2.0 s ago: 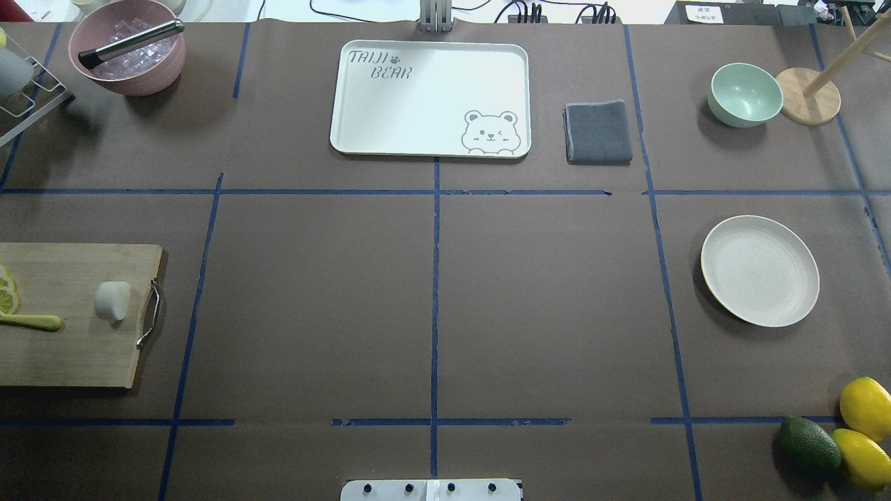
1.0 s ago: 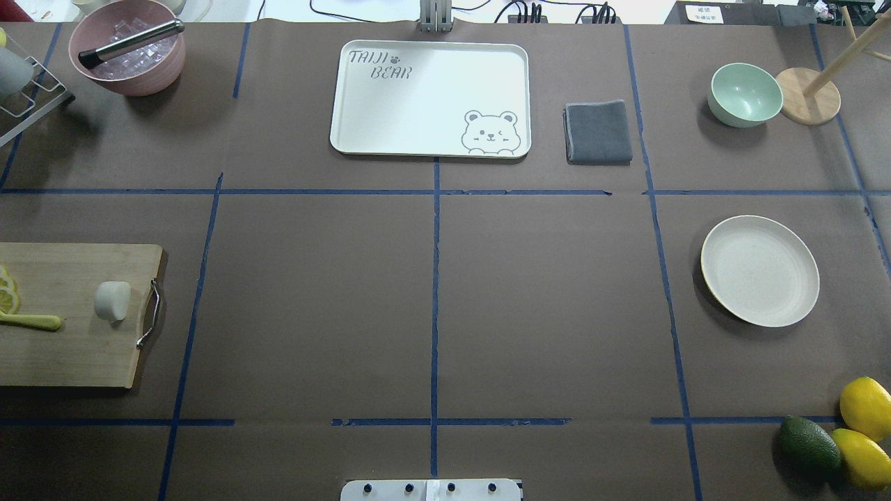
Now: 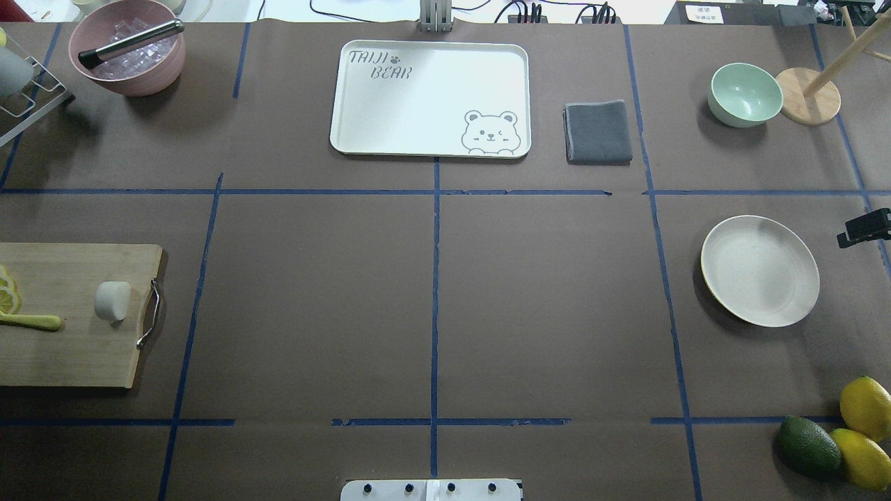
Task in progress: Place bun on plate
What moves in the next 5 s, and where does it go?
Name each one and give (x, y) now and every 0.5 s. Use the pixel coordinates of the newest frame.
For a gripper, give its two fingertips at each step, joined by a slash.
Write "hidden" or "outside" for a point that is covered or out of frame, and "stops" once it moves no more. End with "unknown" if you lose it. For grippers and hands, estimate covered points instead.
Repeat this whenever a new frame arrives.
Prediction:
white round plate: (759, 271) (759, 271) (759, 271) (759, 271) (759, 271) (758, 272) (753, 251) (661, 188) (508, 207) (448, 247) (435, 261)
robot's right gripper: (840, 244)/outside (814, 274)/(862, 271) (800, 278)/(847, 275) (788, 278)/(835, 277) (794, 281)/(826, 281) (803, 279)/(809, 279) (813, 254)/(816, 254) (719, 200)/(721, 201) (557, 221)/(560, 222) (494, 264)/(496, 265) (486, 276)/(489, 277)

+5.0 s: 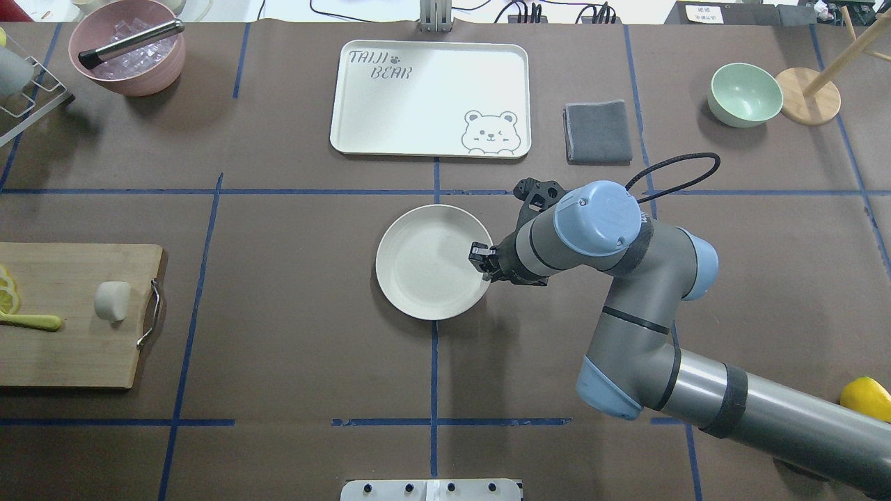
robot's left gripper: outside outside outside outside outside/(43, 240) (64, 285)/(119, 280) (89, 294)/(142, 289) (84, 298)/(137, 293) (85, 299)/(136, 294) (98, 299)/(130, 295) (106, 298)/(123, 296)
robot's right gripper: (485, 276)/(489, 277) (472, 267)/(497, 275) (478, 231)/(528, 250) (555, 183)/(612, 192) (687, 154)/(745, 151) (819, 150)/(874, 139) (883, 171)/outside outside stops

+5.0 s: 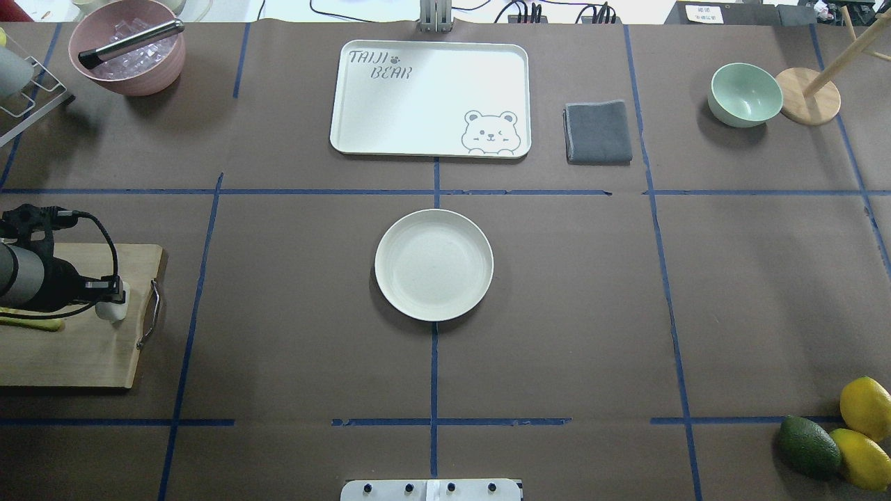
white bun: (113, 301) (120, 289) (207, 280) (304, 272) (402, 263) (424, 265) (428, 269) stops
robot's left gripper: (106, 298)/(122, 296) (114, 290)/(127, 288) (190, 237)/(203, 235) (305, 232)/(319, 230) (402, 256)/(415, 253) (425, 264)/(438, 262) (425, 269)/(440, 266) (408, 271)/(457, 263) (361, 226)/(416, 222) (187, 174)/(250, 181) outside/(34, 163)

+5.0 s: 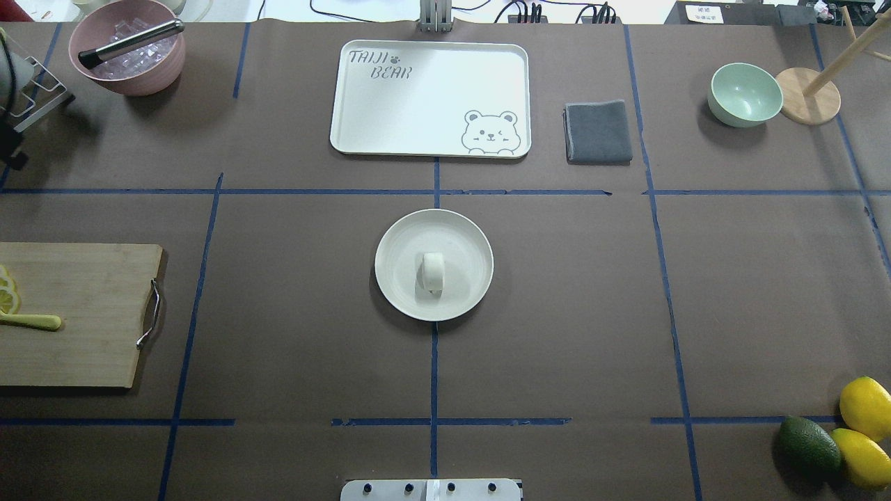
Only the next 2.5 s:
robot's left gripper: outside/(22, 164) outside outside outside outside outside

